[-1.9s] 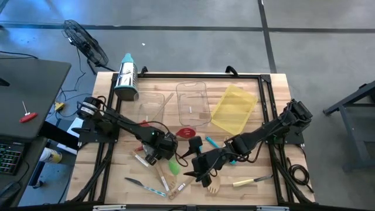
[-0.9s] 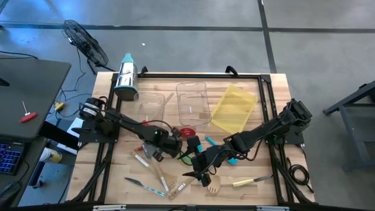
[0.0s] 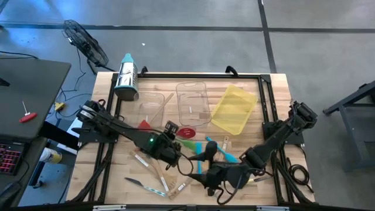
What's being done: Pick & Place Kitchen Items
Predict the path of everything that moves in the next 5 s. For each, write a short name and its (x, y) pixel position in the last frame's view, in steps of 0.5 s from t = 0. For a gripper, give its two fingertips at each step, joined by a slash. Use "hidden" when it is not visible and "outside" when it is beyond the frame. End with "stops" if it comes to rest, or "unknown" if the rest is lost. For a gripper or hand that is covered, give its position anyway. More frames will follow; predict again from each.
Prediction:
green silicone spatula: (178, 140) (169, 117) (142, 98) (142, 103) (142, 104) (143, 106) (143, 108) (145, 111) (146, 111) (148, 117) (149, 120)
robot's left gripper: (173, 135)/(173, 136) (159, 115)/(159, 116) (140, 103)/(141, 104) (142, 108)/(143, 109) (142, 110)/(143, 111) (143, 112)/(144, 113) (142, 114)/(143, 115) stops
robot's right gripper: (189, 174)/(189, 159) (191, 170)/(193, 155) (190, 169)/(193, 154) (186, 159)/(189, 145) (182, 154)/(185, 140) stops

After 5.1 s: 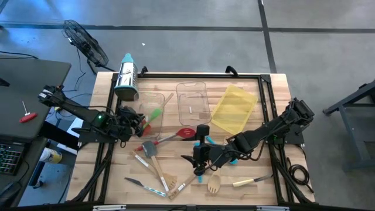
robot's left gripper: (144, 114)/(145, 116) (144, 114)/(146, 115) (147, 112)/(150, 117) (146, 111)/(150, 116) (147, 113)/(151, 118) (150, 119)/(153, 124) (152, 120)/(155, 125) stops
robot's right gripper: (181, 155)/(182, 140) (186, 156)/(187, 142) (188, 158)/(189, 144) (205, 176)/(203, 162) (220, 181)/(219, 168) (224, 192)/(222, 178) (233, 202)/(233, 191) (240, 194)/(239, 183) (243, 191)/(243, 180) (244, 184)/(244, 180) (243, 182)/(243, 180)

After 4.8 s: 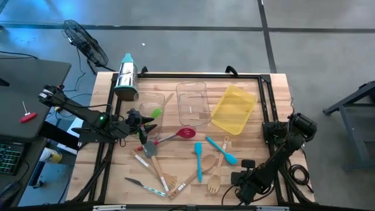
cream-handled knife: hidden hidden hidden (238, 178) (214, 168) (191, 158) (179, 154) (175, 151) stops
robot's left gripper: (155, 119)/(157, 125) (156, 119)/(158, 125) (156, 119)/(158, 125) (161, 123)/(162, 130) (172, 135)/(171, 143) (173, 145)/(171, 153) stops
robot's right gripper: (244, 182)/(244, 180) (241, 182)/(242, 180) (240, 182)/(240, 180) (230, 177)/(231, 174) (206, 166)/(207, 163) (184, 155)/(185, 153) (176, 152)/(176, 149) (174, 147)/(174, 145) stops

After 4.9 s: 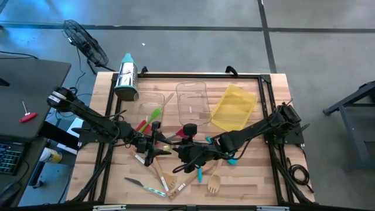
cream-handled knife: (172, 150) (172, 150) (172, 150) (172, 150) (173, 148) (175, 144) (178, 139) (181, 131) (183, 115) (185, 100) (191, 98)
robot's left gripper: (173, 147)/(171, 155) (173, 146)/(171, 155) (173, 146)/(172, 154) (174, 146)/(173, 150) (174, 145)/(173, 149) (175, 144)/(174, 148) (177, 141)/(177, 145) (181, 129)/(182, 133) (184, 108)/(185, 112) (185, 89)/(186, 92) (191, 88)/(193, 90)
robot's right gripper: (173, 147)/(173, 145) (173, 147)/(173, 144) (173, 147)/(173, 144) (173, 147)/(173, 145) (172, 151)/(173, 140) (179, 148)/(181, 136) (188, 152)/(192, 140) (196, 152)/(200, 141) (202, 155)/(207, 144) stops

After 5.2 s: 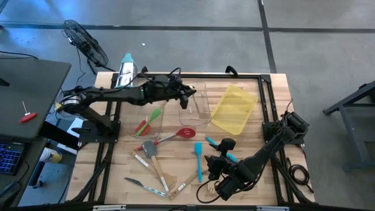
cream-handled knife: (195, 100) (197, 103) (198, 103) (200, 105) (202, 107) (201, 108) (201, 109) (201, 109) (201, 110) (202, 110) (193, 110)
robot's left gripper: (195, 88)/(197, 90) (199, 93)/(200, 95) (200, 93)/(201, 96) (203, 97)/(204, 99) (202, 98)/(203, 100) (201, 97)/(203, 100) (201, 98)/(203, 100) (202, 99)/(203, 101) (201, 98)/(203, 102) (200, 96)/(202, 100) (200, 95)/(202, 99)

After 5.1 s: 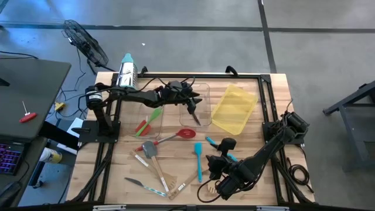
robot's left gripper: (200, 95)/(202, 100) (203, 104)/(204, 110) (189, 120)/(188, 127) (174, 136)/(173, 142) (171, 133)/(171, 140) (172, 131)/(172, 138) (171, 134)/(171, 140) (170, 135)/(171, 141) (171, 136)/(171, 142) (170, 138)/(170, 140) (170, 139)/(170, 141)
robot's right gripper: (207, 154)/(211, 144) (207, 154)/(211, 144) (206, 152)/(210, 141) (203, 150)/(208, 139) (199, 148)/(204, 138) (200, 151)/(204, 140) stops

